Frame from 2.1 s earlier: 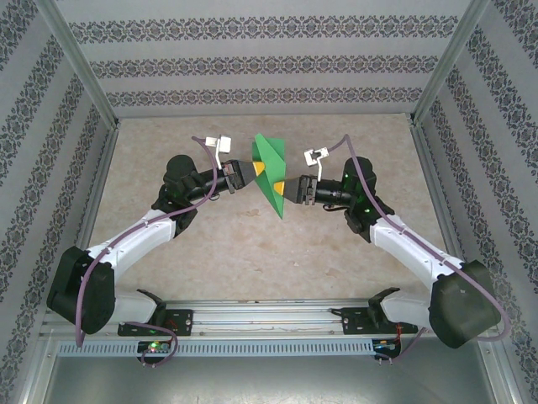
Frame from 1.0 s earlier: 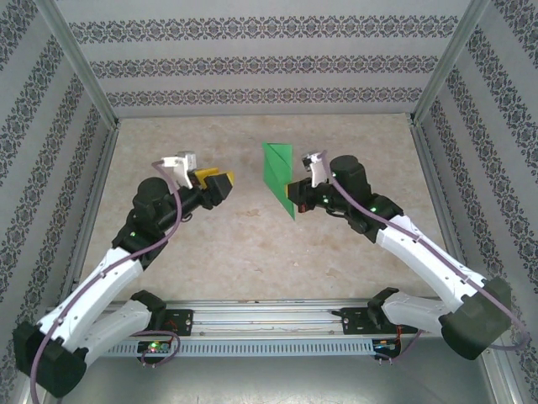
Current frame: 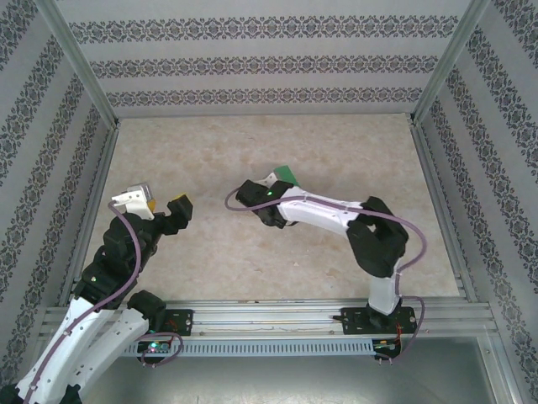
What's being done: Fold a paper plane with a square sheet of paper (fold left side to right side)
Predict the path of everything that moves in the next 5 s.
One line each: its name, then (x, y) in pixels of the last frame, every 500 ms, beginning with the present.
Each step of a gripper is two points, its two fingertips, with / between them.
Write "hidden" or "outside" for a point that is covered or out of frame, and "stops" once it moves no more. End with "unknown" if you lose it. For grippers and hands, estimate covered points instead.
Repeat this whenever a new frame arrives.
green folded paper: (288, 193) (288, 199) (289, 203) (289, 205) (289, 205) (289, 205) (289, 205) (277, 207) (273, 219) (271, 227) (270, 229)
robot's left gripper: (156, 199)/(185, 195) (156, 201)/(186, 196) (162, 201)/(190, 197) (194, 200)/(216, 196) (245, 206)/(261, 201) (266, 204)/(277, 199) (274, 199)/(279, 197) (274, 200)/(274, 200) (265, 212)/(266, 212) (264, 216)/(264, 216) (261, 222)/(261, 222)
robot's right gripper: (297, 198)/(297, 198) (294, 208)/(294, 208) (282, 215)/(295, 207) (291, 212)/(319, 206) (317, 207)/(346, 211) (331, 204)/(355, 213) (330, 207)/(352, 215) (319, 204)/(335, 212) (289, 217)/(300, 219) (280, 215)/(285, 215) (282, 211)/(284, 211)

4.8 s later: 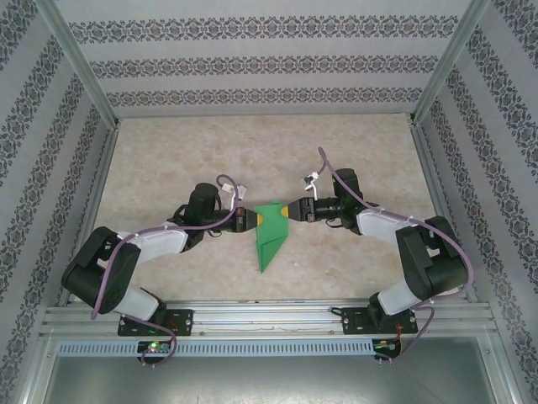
green folded paper: (271, 230) (270, 229) (269, 228) (272, 230) (273, 231) (273, 231) (274, 231) (277, 232) (280, 233) (282, 232) (284, 229)
robot's left gripper: (262, 220)/(262, 220) (260, 223)/(262, 223) (234, 215)/(245, 219) (258, 245)/(270, 259) (271, 243)/(280, 260) (264, 239)/(271, 255) (263, 244)/(266, 250) (265, 251)/(265, 253) (273, 253)/(274, 253) (283, 253)/(283, 253) (288, 248)/(288, 248)
robot's right gripper: (282, 212)/(285, 212) (284, 212)/(284, 212) (289, 209)/(289, 209) (296, 211)/(296, 211) (296, 211)/(296, 211) (297, 212)/(297, 213) (297, 212)/(297, 213) (300, 210)/(305, 214) (325, 203)/(337, 211) (318, 211)/(329, 219) (310, 219)/(319, 225)

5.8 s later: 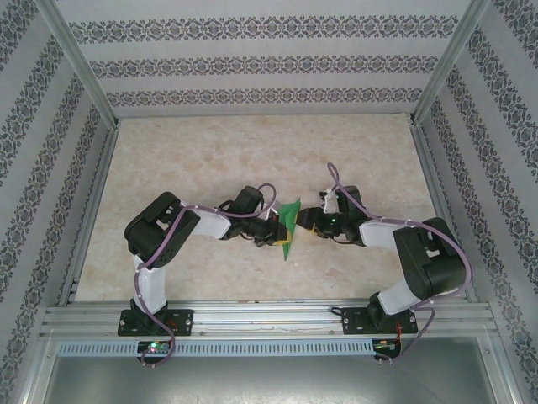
robot's left gripper: (290, 240)/(290, 240) (288, 239)/(288, 238) (288, 237)/(288, 236) (288, 236)/(288, 236) (286, 237)/(288, 236) (279, 233)/(285, 229) (283, 227)/(287, 225) (280, 226)/(282, 225) stops
robot's right gripper: (295, 221)/(303, 226) (290, 214)/(298, 219) (286, 214)/(294, 219) stops

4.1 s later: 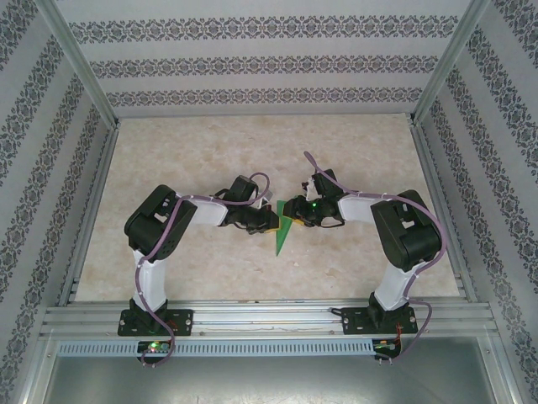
robot's left gripper: (279, 228)/(280, 227) (279, 228)/(279, 228) (279, 228)/(280, 228) (279, 228)/(280, 228) (279, 228)/(280, 228) (279, 228)/(280, 228) (279, 228)/(280, 228) (273, 225)/(277, 224) (279, 222)/(281, 222) (284, 235)/(285, 235) (283, 239)/(284, 239)

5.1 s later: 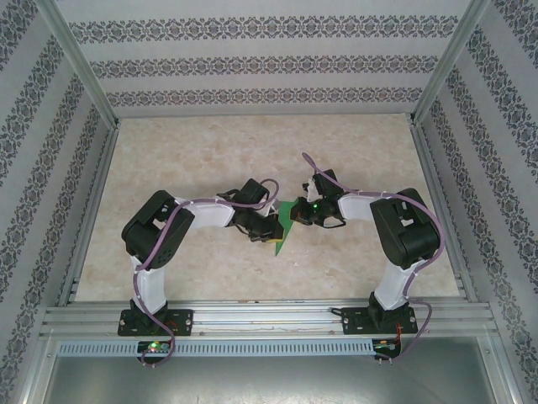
robot's right gripper: (291, 219)/(291, 219) (291, 219)/(291, 219) (290, 217)/(291, 217) (286, 224)/(287, 225) (287, 225)/(288, 225) (293, 218)/(293, 218) (300, 210)/(300, 210) (304, 206)/(304, 206) (313, 195)/(313, 196) (316, 192)/(316, 192) (298, 211)/(298, 211)

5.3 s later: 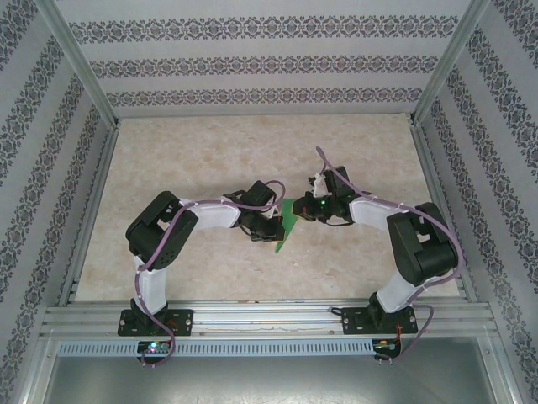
robot's left gripper: (282, 241)/(282, 241) (282, 241)/(282, 241) (282, 241)/(282, 241) (283, 235)/(284, 235) (285, 242)/(285, 242) (284, 246)/(285, 246) (284, 247)/(284, 247) (284, 252)/(284, 251) (279, 264)/(279, 263) (285, 239)/(285, 239) (281, 246)/(281, 246)
robot's right gripper: (291, 212)/(291, 212) (284, 219)/(284, 219) (285, 223)/(285, 223) stops

